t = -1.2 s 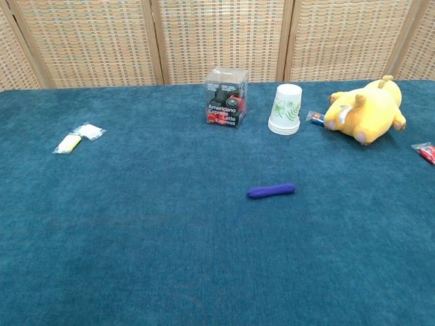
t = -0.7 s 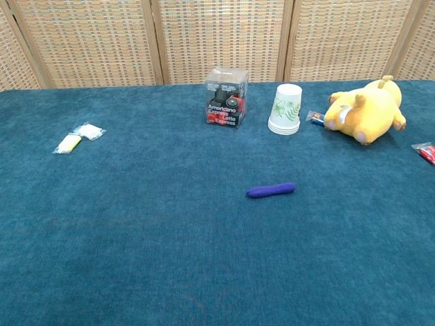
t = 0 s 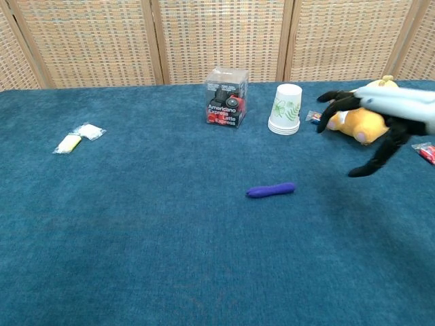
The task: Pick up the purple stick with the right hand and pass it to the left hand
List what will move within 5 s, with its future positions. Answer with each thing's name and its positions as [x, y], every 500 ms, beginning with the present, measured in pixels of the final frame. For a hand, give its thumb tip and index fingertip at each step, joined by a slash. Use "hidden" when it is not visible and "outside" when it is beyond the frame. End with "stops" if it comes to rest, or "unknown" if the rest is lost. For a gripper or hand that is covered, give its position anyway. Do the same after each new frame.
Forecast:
purple stick: [271, 191] [271, 191] [271, 191] [271, 191] [272, 192] [268, 187] [256, 178] [213, 147] [165, 119] [162, 127] [171, 125]
left robot hand: outside outside outside outside outside outside outside outside [50, 112]/[87, 40] [121, 129]/[142, 91] [153, 139]/[168, 112]
right robot hand: [349, 175]/[319, 132] [303, 189]/[288, 166] [283, 194]/[273, 179] [281, 193]/[274, 184] [281, 194]/[277, 187] [277, 190]/[273, 183] [266, 180]/[262, 174] [225, 152]/[222, 145] [175, 124]/[174, 118] [172, 133]/[171, 127] [181, 130]/[180, 124]

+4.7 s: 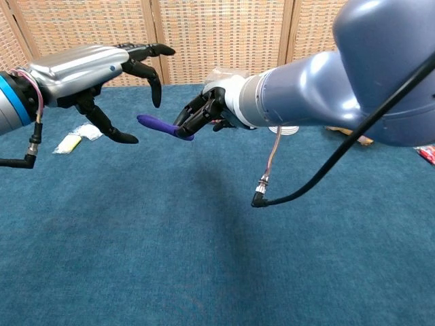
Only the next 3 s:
purple stick: [165, 127] [175, 124] [176, 126] [179, 125] [183, 123] [186, 120] [188, 115]
left robot hand: [138, 141]/[157, 107] [164, 137]/[176, 115] [176, 137]/[187, 118] [179, 135]/[186, 120] [182, 131]/[188, 120] [184, 124]/[188, 116] [181, 109]/[183, 103]
right robot hand: [175, 132]/[174, 126] [186, 128]/[184, 122] [187, 129]/[185, 123] [190, 128]/[190, 122] [194, 125]/[194, 120] [198, 126]/[196, 120] [205, 130]/[203, 125]

